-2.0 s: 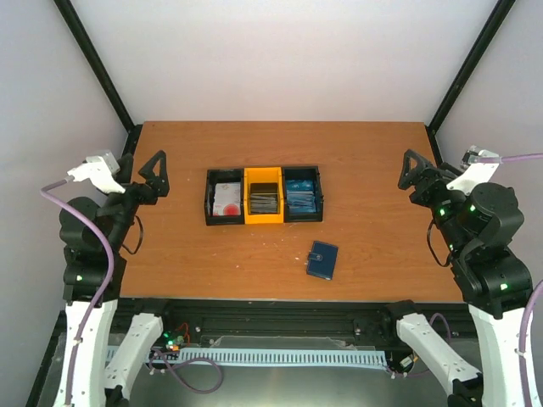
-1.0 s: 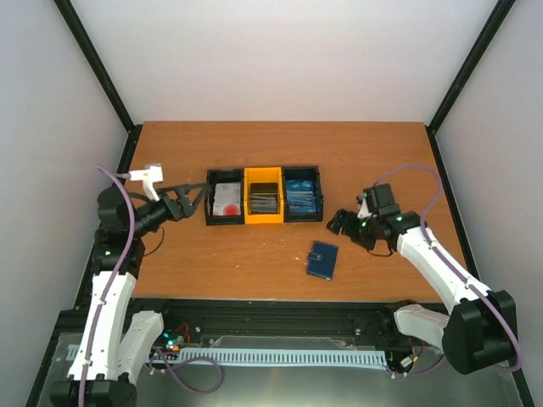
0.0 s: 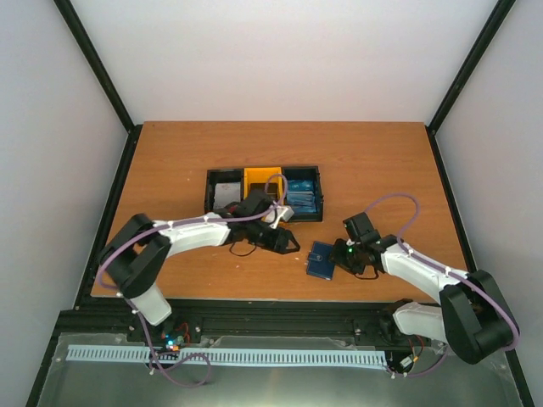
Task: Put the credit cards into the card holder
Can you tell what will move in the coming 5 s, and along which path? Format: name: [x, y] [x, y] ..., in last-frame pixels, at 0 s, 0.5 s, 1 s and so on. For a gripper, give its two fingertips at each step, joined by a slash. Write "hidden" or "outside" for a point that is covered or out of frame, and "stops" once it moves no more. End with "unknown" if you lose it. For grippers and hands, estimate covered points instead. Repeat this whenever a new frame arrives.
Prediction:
dark blue card holder: [322, 260] [322, 260] [317, 260] [315, 261] [316, 258] [319, 244] [317, 242] [314, 241] [312, 241] [312, 243] [305, 248]
robot's left gripper: [287, 246]/[299, 249] [301, 255]/[308, 257] [306, 252]/[309, 253] [306, 251]/[307, 252] [305, 251]/[308, 251] [301, 230]/[313, 234] [304, 236]/[313, 239] [305, 237]/[314, 240] [304, 236]/[308, 237] [291, 238]/[293, 239] [289, 231]/[290, 232]
robot's right gripper: [328, 257]/[338, 262] [327, 256]/[335, 261] [321, 255]/[329, 261] [318, 257]/[325, 263] [319, 255]/[320, 255] [324, 238]/[325, 239] [320, 239]/[321, 239] [316, 237]/[317, 238] [316, 237]/[317, 238] [316, 238]/[317, 239] [312, 236]/[324, 245]

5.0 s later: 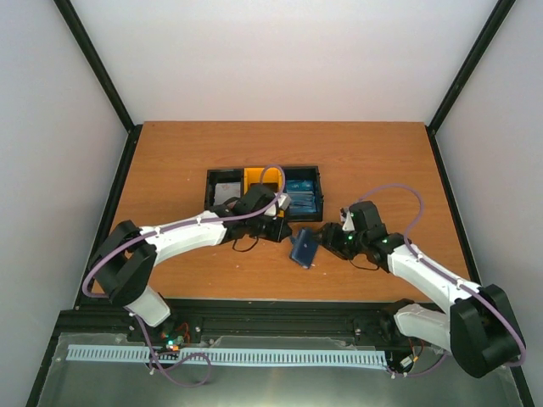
dark blue card holder: [305, 248] [297, 252] [295, 253] [294, 253] [295, 253] [299, 251] [295, 250] [293, 250] [293, 250] [292, 250] [297, 251]
robot's left gripper: [289, 231]/[290, 231] [288, 233]/[289, 233] [285, 233]/[286, 233] [282, 234]/[282, 234] [282, 236]/[283, 236] [279, 234]/[280, 234] [277, 231]/[278, 232] stops
robot's right gripper: [312, 236]/[324, 244] [295, 237]/[315, 244] [297, 240]/[313, 245] [297, 242]/[317, 250] [293, 244]/[312, 250] [309, 243]/[328, 249] [310, 237]/[329, 241] [293, 239]/[300, 240] [288, 249]/[299, 250] [283, 248]/[297, 250] [298, 253]/[311, 254]

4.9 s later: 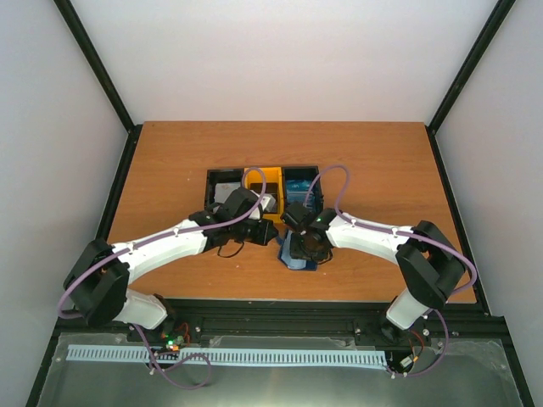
dark blue card holder: [297, 251] [296, 250] [286, 249] [274, 250] [263, 251] [259, 251] [250, 252] [247, 251] [248, 252] [258, 253] [269, 252]
robot's left gripper: [275, 232]/[276, 232] [271, 236]/[271, 236] [270, 236]/[271, 237] [260, 240]/[268, 241] [240, 237]/[260, 236] [249, 230]/[259, 230] [253, 251]/[256, 251] [241, 248]/[243, 248] [237, 252]/[237, 252] stops
robot's right gripper: [296, 253]/[309, 255] [306, 248]/[320, 249] [293, 248]/[309, 249] [284, 248]/[297, 249] [282, 248]/[286, 248] [280, 243]/[287, 244] [267, 238]/[272, 238] [254, 234]/[259, 234] [236, 236]/[238, 236] [240, 246]/[242, 246] [253, 245]/[260, 245]

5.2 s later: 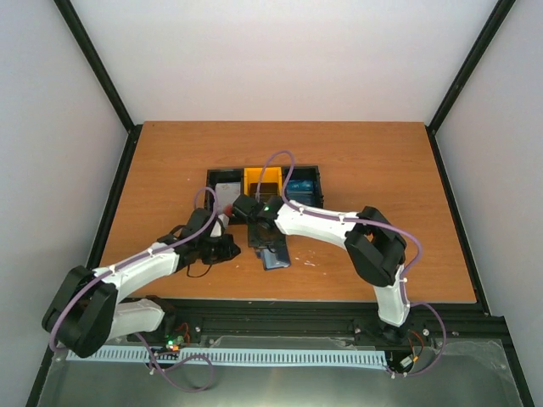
dark blue card holder: [273, 252] [286, 249] [296, 250] stops
robot's left gripper: [238, 251]/[239, 250] [247, 243]/[248, 243] [258, 239]/[260, 239] [275, 250]/[276, 250] stops
robot's right gripper: [261, 243]/[268, 243] [285, 246]/[295, 245] [286, 248]/[302, 246] [287, 247]/[300, 246] [289, 243]/[305, 242] [279, 240]/[301, 237] [286, 244]/[310, 240] [312, 245]/[332, 243] [310, 233]/[327, 232] [280, 237]/[282, 238] [285, 246]/[287, 246]

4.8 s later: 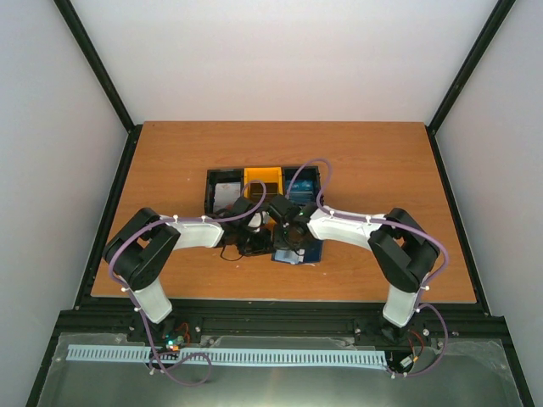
robot's right gripper: [283, 244]/[285, 244] [297, 245]/[304, 245] [302, 245]/[314, 245] [312, 249]/[324, 248] [314, 249]/[325, 247] [316, 242]/[316, 242] [312, 246]/[318, 245] [309, 236]/[317, 236] [290, 234]/[293, 234] [294, 249]/[308, 249] [293, 250]/[310, 251]

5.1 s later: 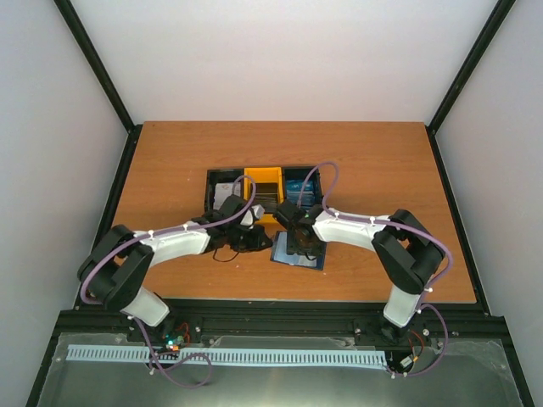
black and yellow three-bin card tray: [264, 195] [264, 195] [264, 195] [264, 195] [264, 195] [264, 195] [255, 197] [240, 201] [231, 200] [220, 189] [218, 187]
robot's left gripper: [270, 245]/[272, 245] [249, 204]/[255, 203] [226, 186]/[241, 185] [236, 171]/[248, 175] [198, 166]/[216, 168] [200, 179]/[215, 178] [187, 195]/[197, 192] [186, 227]/[191, 224] [187, 238]/[190, 235] [185, 232]/[188, 228] [181, 241]/[194, 226]
robot's right gripper: [293, 249]/[310, 250] [291, 243]/[308, 242] [292, 237]/[308, 235] [296, 236]/[311, 234] [294, 239]/[309, 237] [295, 240]/[310, 238] [295, 240]/[309, 237] [295, 240]/[309, 238] [295, 245]/[310, 243] stops

